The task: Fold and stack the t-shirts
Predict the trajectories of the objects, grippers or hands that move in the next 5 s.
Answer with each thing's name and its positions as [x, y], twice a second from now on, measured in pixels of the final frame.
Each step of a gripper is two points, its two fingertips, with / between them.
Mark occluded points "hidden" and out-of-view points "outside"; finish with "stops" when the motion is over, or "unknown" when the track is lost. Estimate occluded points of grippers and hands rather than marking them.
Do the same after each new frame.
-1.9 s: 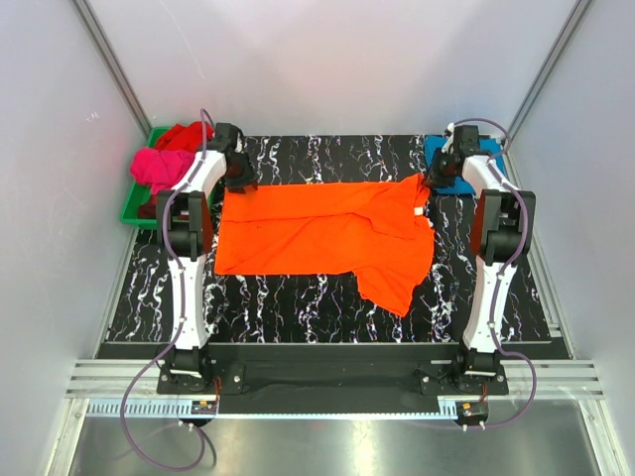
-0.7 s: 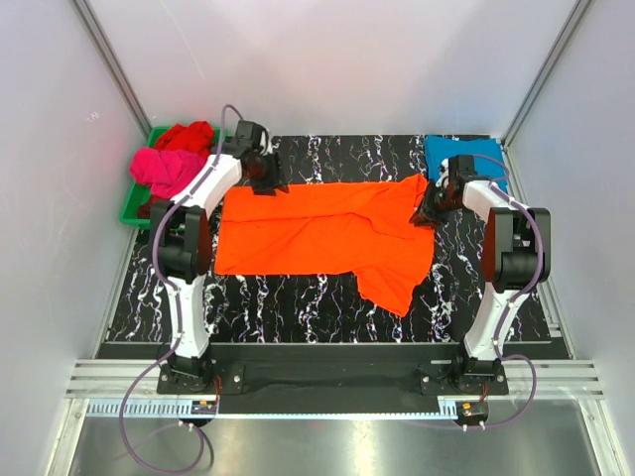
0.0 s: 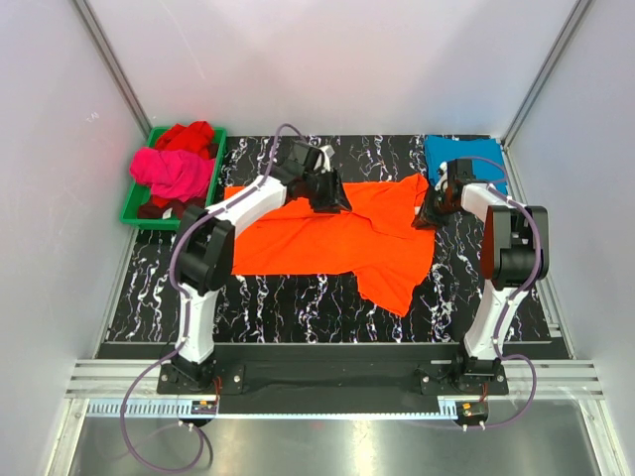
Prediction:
robot's left gripper: [340, 211]/[350, 208] [345, 212]/[355, 210] [359, 222]/[370, 218] [365, 235]/[377, 232] [370, 227]/[380, 224] [374, 223]/[383, 220] [379, 222]/[379, 222] [377, 224]/[377, 224] [377, 228]/[377, 228] [375, 229]/[375, 229] [371, 232]/[374, 231]
robot's right gripper: [414, 225]/[417, 227] [412, 227]/[412, 227] [411, 222]/[412, 222] [411, 230]/[415, 232] [414, 234]/[417, 235] [414, 237]/[415, 237] [414, 237]/[414, 237] [417, 228]/[417, 228] [417, 243]/[417, 243] [422, 229]/[422, 229] [427, 208]/[432, 212]

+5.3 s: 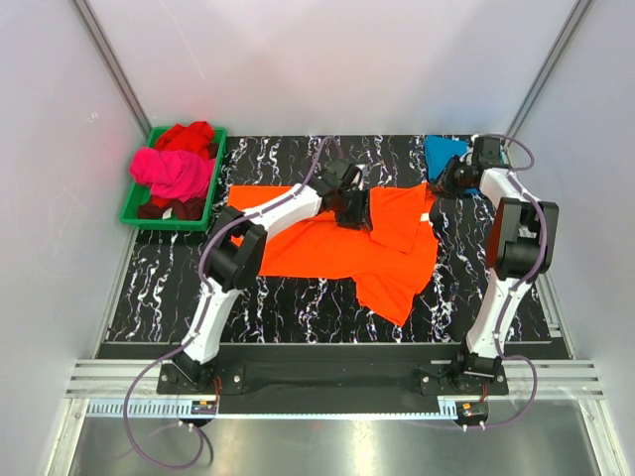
robot's left gripper: [361, 229]/[372, 229] [404, 231]/[414, 236] [405, 246]/[415, 253] [404, 247]/[413, 254] [407, 252]/[408, 253] [401, 240]/[401, 240] [403, 235]/[403, 235] [402, 236]/[402, 236] [402, 248]/[402, 248] [399, 256]/[399, 256] [393, 263]/[400, 267]
robot's right gripper: [428, 189]/[432, 193] [424, 190]/[427, 193] [424, 192]/[427, 194] [425, 193]/[428, 195] [424, 193]/[427, 195] [424, 194]/[424, 194] [427, 199]/[427, 199] [431, 198]/[431, 198] [436, 211]/[436, 211] [438, 217]/[438, 217] [444, 220]/[446, 222]

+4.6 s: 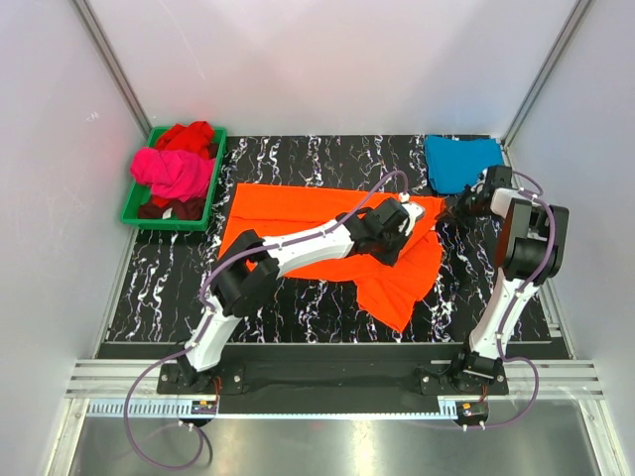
robot's left gripper: [396, 261]/[396, 261] [388, 259]/[399, 266] [320, 182]/[333, 183] [292, 195]/[304, 194] [287, 193]/[300, 191] [286, 191]/[299, 189] [286, 190]/[300, 187] [263, 190]/[280, 186] [285, 275]/[300, 271] [328, 301]/[342, 299] [354, 300]/[367, 299]
robot's right gripper: [438, 220]/[438, 220] [451, 215]/[452, 216] [445, 191]/[445, 191] [441, 193]/[441, 193] [437, 192]/[437, 192] [448, 201]/[448, 201] [450, 195]/[452, 197] [435, 200]/[449, 213] [406, 298]/[420, 308] [405, 314]/[418, 326] [403, 320]/[414, 331]

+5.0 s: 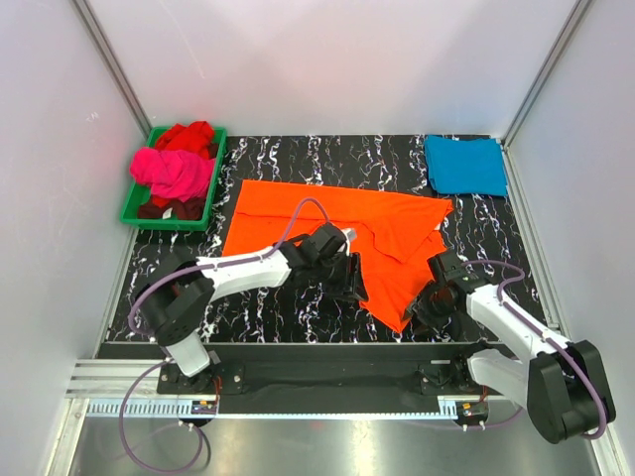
robot's left gripper: [354, 300]/[367, 299] [356, 305]/[370, 304] [366, 300]/[369, 300] [355, 301]/[365, 301] [356, 296]/[368, 297] [358, 305]/[358, 305] [357, 311]/[357, 311] [356, 311]/[356, 311] [356, 311]/[356, 311] [354, 312]/[356, 312] [328, 283]/[342, 281]
robot's right gripper: [403, 320]/[414, 331] [405, 323]/[409, 328] [417, 317]/[417, 317] [409, 315]/[413, 318] [404, 323]/[410, 327] [401, 323]/[411, 331] [397, 323]/[405, 331] [397, 326]/[403, 332] [396, 332]/[403, 338] [392, 332]/[398, 338] [399, 332]/[399, 332]

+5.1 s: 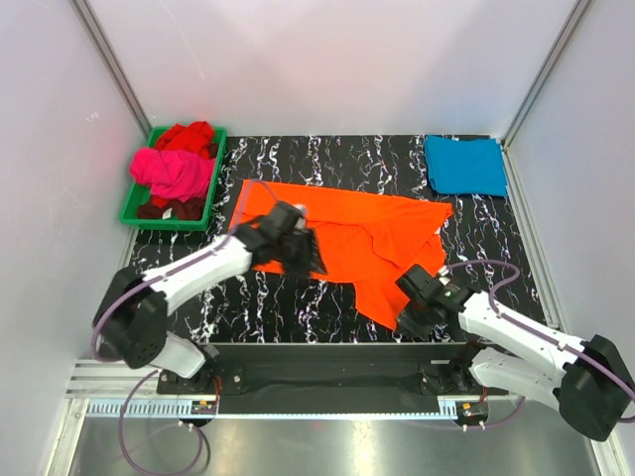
orange t-shirt: [344, 245] [341, 242] [341, 242] [341, 242] [339, 243] [339, 243] [340, 240] [341, 233] [340, 230] stops
robot's left gripper: [311, 275]/[326, 272] [222, 262]/[235, 251] [218, 264]/[229, 256] [221, 261]/[221, 261] [211, 260]/[224, 251] [223, 271]/[234, 261] [225, 256]/[225, 256] [224, 239]/[224, 239] [227, 225]/[227, 225] [233, 219]/[233, 219] [232, 216]/[232, 216]
robot's right gripper: [399, 330]/[399, 330] [392, 311]/[392, 311] [391, 309]/[391, 309] [397, 309]/[397, 309] [399, 306]/[399, 306] [395, 306]/[395, 306] [398, 298]/[398, 298] [416, 271]/[416, 271] [420, 246]/[420, 246] [421, 236]/[421, 236] [425, 229]/[425, 229]

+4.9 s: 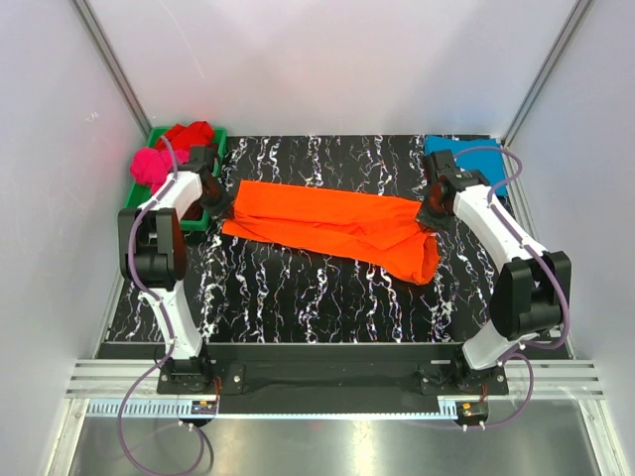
robot's left gripper: [232, 217]/[232, 217] [233, 220]/[233, 220] [231, 215]/[239, 209] [223, 227]/[237, 218] [230, 228]/[236, 224] [232, 230]/[232, 230] [228, 233]/[228, 233] [228, 239]/[228, 239] [228, 239]/[228, 239] [229, 239]/[229, 239] [221, 235]/[233, 230]
robot's right gripper: [425, 230]/[425, 230] [424, 225]/[424, 225] [426, 218]/[426, 218] [422, 217]/[422, 217] [422, 217]/[422, 217] [423, 217]/[423, 217] [425, 217]/[425, 217] [419, 210]/[419, 210] [409, 201]/[409, 201] [405, 192]/[405, 192] [406, 201]/[414, 204]

